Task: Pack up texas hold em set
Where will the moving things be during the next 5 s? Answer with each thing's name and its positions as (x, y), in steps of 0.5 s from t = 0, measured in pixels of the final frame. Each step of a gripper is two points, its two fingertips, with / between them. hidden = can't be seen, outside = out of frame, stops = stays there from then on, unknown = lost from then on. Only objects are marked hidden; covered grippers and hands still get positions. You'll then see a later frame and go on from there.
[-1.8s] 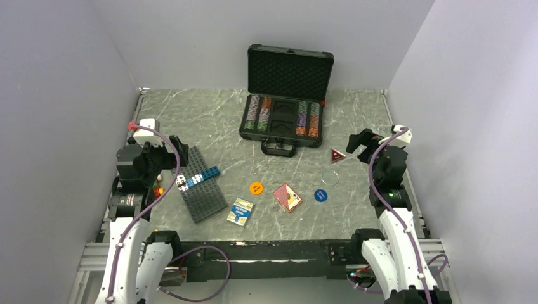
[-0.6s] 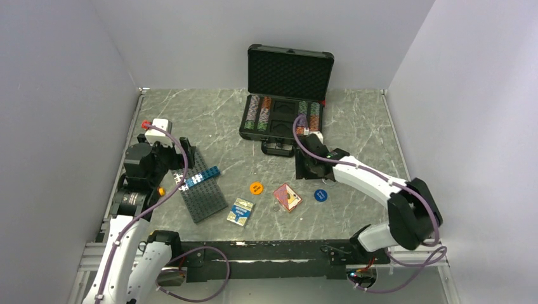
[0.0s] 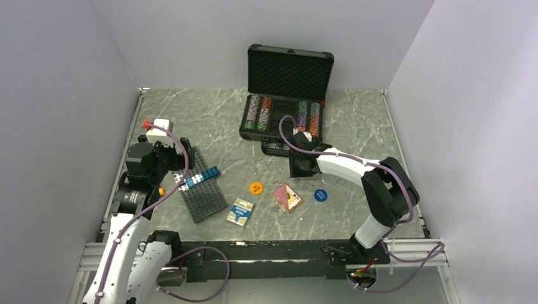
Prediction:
robot's right gripper: (294, 175)/(301, 175) (296, 175)/(301, 174) (297, 175)/(300, 175) (299, 175)/(299, 175) (300, 170)/(300, 170) (297, 149)/(297, 149) (284, 129)/(284, 129) (283, 130)/(283, 130) (281, 130)/(281, 130) (279, 130)/(280, 130) (274, 130)/(286, 127)

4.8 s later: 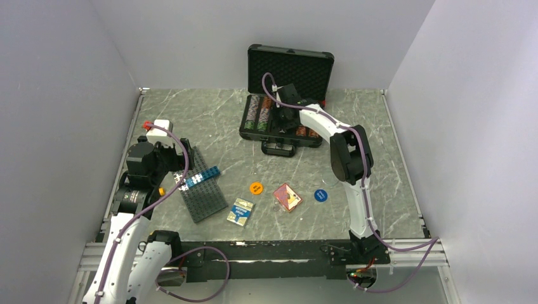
robot's right gripper: (276, 130)/(285, 128) (273, 127)/(290, 122) (277, 156)/(291, 151) (270, 207)/(278, 201) (272, 211)/(279, 206) (275, 212)/(279, 208) (275, 210)/(276, 210) (269, 189)/(269, 189) (284, 120)/(284, 120) (286, 111)/(286, 111) (283, 111)/(283, 111)

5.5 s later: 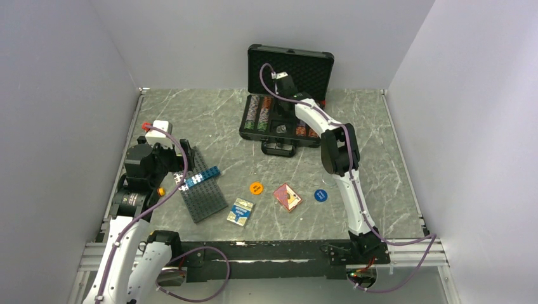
robot's right gripper: (283, 111)/(283, 111) (281, 112)/(290, 109) (279, 111)/(293, 107) (274, 106)/(289, 101) (291, 123)/(310, 120) (315, 180)/(335, 181) (313, 193)/(331, 195) (314, 193)/(331, 195) (315, 194)/(330, 196) (315, 194)/(328, 196) (314, 190)/(326, 192)

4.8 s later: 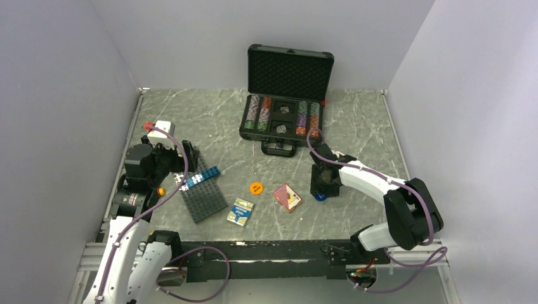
blue round button: (320, 195) (316, 181) (302, 151) (289, 132) (283, 129) stops
robot's right gripper: (315, 193)/(327, 195) (311, 179)/(323, 181) (297, 151)/(308, 151) (284, 131)/(295, 130) (278, 129)/(289, 128) (278, 130)/(289, 130) (277, 130)/(288, 129) stops

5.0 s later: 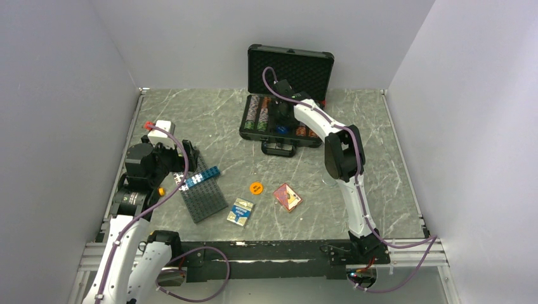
robot's right gripper: (274, 128)/(289, 126) (278, 124)/(285, 123) (280, 128)/(287, 127) (276, 122)/(286, 121) (253, 140)/(264, 134) (255, 185)/(267, 175) (251, 189)/(264, 179) (251, 193)/(263, 183) (251, 193)/(263, 184) (251, 192)/(261, 184) (257, 184)/(267, 178)

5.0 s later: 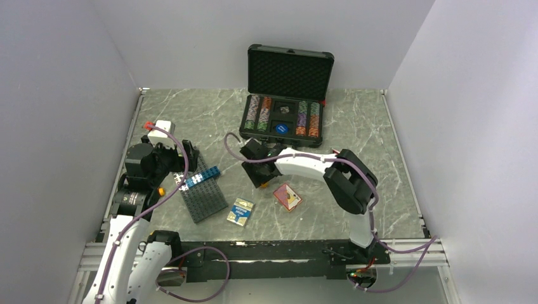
orange round button: (263, 182) (285, 136) (284, 171) (278, 177) (278, 177) (278, 177) (278, 177) (279, 175) (281, 156) (283, 138) (283, 121)
robot's right gripper: (257, 183)/(267, 177) (272, 131)/(283, 129) (279, 112)/(287, 112) (277, 140)/(293, 136) (269, 174)/(283, 166) (270, 179)/(284, 171) (270, 179)/(283, 172) (272, 178)/(282, 173) (270, 167)/(281, 163) (280, 128)/(291, 126) (279, 115)/(289, 114)

